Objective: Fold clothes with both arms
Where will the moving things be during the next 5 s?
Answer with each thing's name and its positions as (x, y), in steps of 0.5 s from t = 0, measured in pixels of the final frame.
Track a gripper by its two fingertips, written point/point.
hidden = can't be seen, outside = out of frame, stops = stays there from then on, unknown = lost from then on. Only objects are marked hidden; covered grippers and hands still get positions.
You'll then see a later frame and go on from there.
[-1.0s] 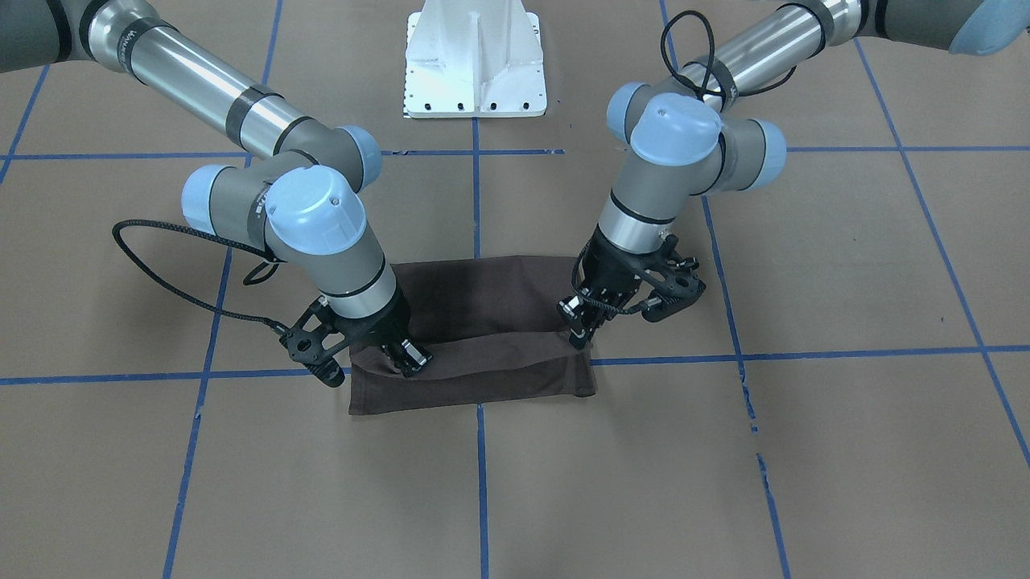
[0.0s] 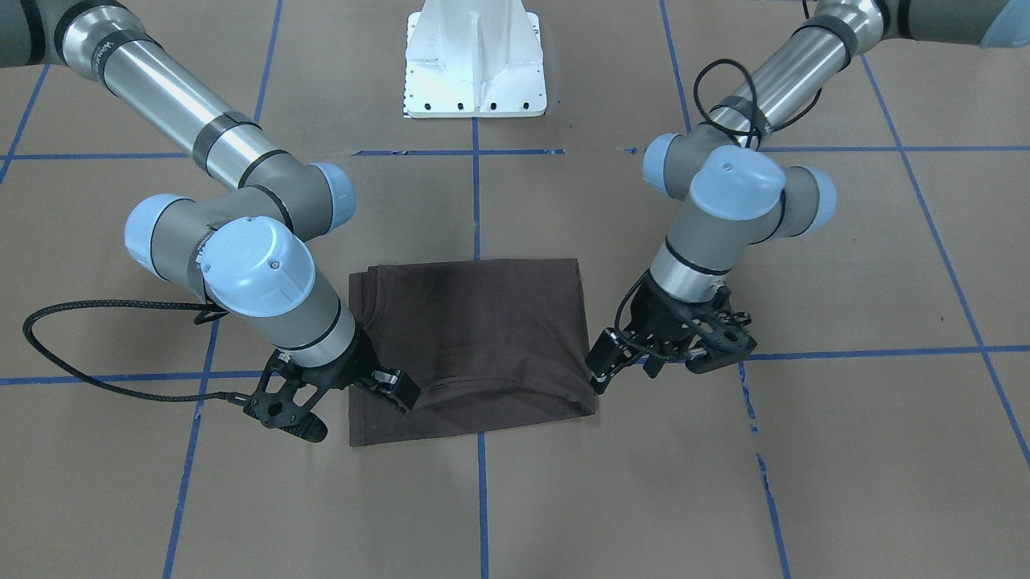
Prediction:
robot's left gripper: (646, 377)/(596, 390) (751, 325)/(696, 326) (999, 309)/(918, 299) outside outside outside outside outside outside outside outside
robot's right gripper: (404, 406)/(348, 385) (302, 398)/(236, 390) (42, 379)/outside outside outside outside outside outside outside outside outside

